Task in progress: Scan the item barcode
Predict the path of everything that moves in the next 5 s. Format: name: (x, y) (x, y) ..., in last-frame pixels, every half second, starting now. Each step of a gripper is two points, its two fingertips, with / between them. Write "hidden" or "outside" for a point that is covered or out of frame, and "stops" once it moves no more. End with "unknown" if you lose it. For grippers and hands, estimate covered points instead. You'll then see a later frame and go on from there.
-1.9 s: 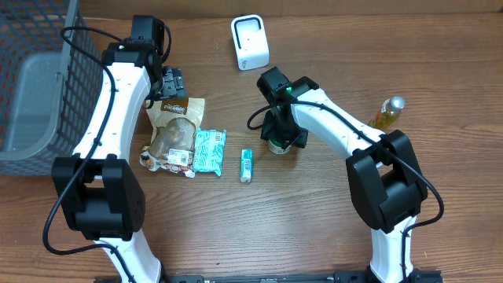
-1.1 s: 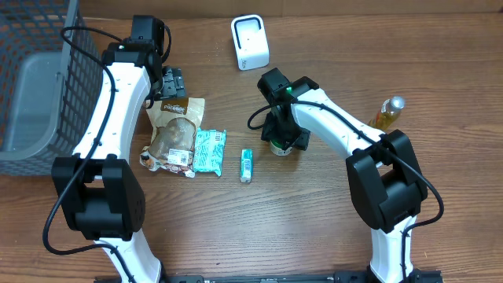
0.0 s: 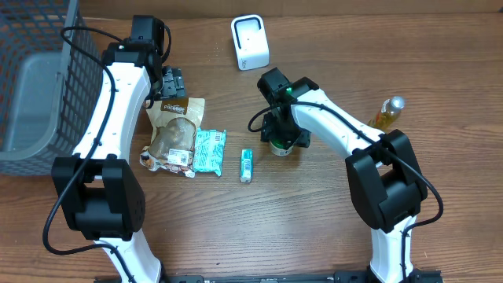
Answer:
white jar with green lid: (282, 140) (281, 151) (277, 161) (266, 166) (261, 168) (260, 169) (257, 168) (255, 166) (261, 157) (276, 139) (271, 100)
robot's right gripper: (271, 139)/(296, 143) (276, 147)/(297, 151) (266, 161)/(288, 169) (250, 163)/(271, 176) (247, 164)/(267, 178) (246, 165)/(266, 180) (244, 164)/(264, 180) (242, 163)/(261, 180) (248, 154)/(268, 166) (265, 134)/(286, 140) (263, 101)/(285, 106)

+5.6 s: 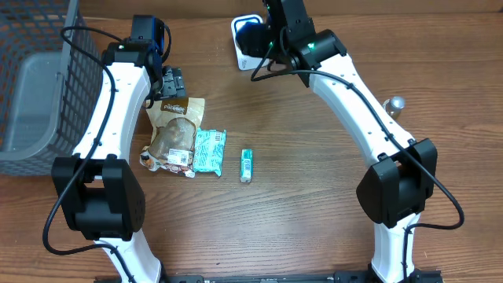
white jar with green lid: (251, 38) (247, 21) (241, 16) (240, 19) (264, 51) (288, 82) (310, 115) (324, 131) stops
robot's right gripper: (243, 38)/(264, 41) (241, 22)/(262, 22) (235, 17)/(256, 14) (235, 22)/(255, 18) (238, 16)/(258, 13) (260, 41)/(283, 39) (301, 116)/(324, 117) (315, 134)/(337, 137) (316, 132)/(338, 135) (316, 130)/(337, 133) (310, 129)/(342, 134)

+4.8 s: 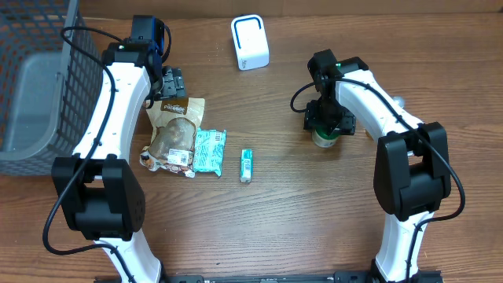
robot's right gripper: (313, 130)/(340, 133) (312, 117)/(347, 121) (288, 90)/(321, 96) (247, 117)/(278, 118) (237, 124)/(269, 124) stops

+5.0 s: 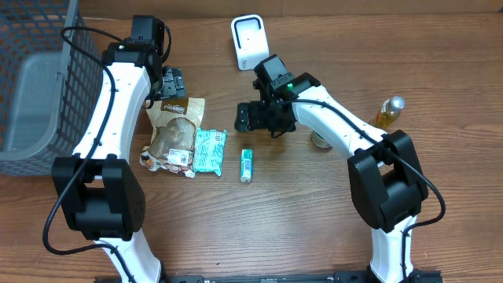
small teal tissue pack: (246, 166) (246, 166) (246, 166) (246, 166) (246, 166) (246, 166) (246, 166) (250, 162) (271, 150) (273, 147) (255, 145)
robot's right gripper: (238, 126)/(271, 127) (243, 135)/(277, 136) (242, 126)/(277, 127) (242, 127)/(276, 128) (247, 133)/(270, 133) (234, 158)/(257, 158) (239, 166)/(250, 166) (250, 163)/(250, 163) (273, 144)/(279, 145) (262, 143)/(279, 147) (242, 143)/(267, 149)

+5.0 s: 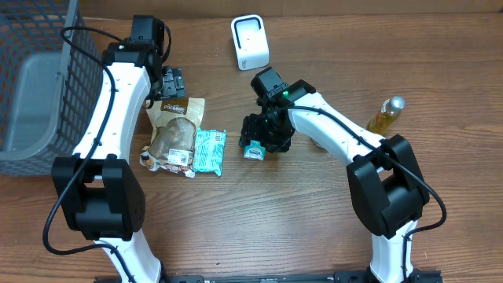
robot's right gripper: (242, 143)/(267, 149) (257, 134)/(282, 143) (257, 135)/(281, 142) (250, 133)/(282, 142) (252, 134)/(280, 142) (254, 135)/(278, 142) (256, 139)/(273, 144) (254, 143)/(267, 146) (259, 145)/(270, 148) stops

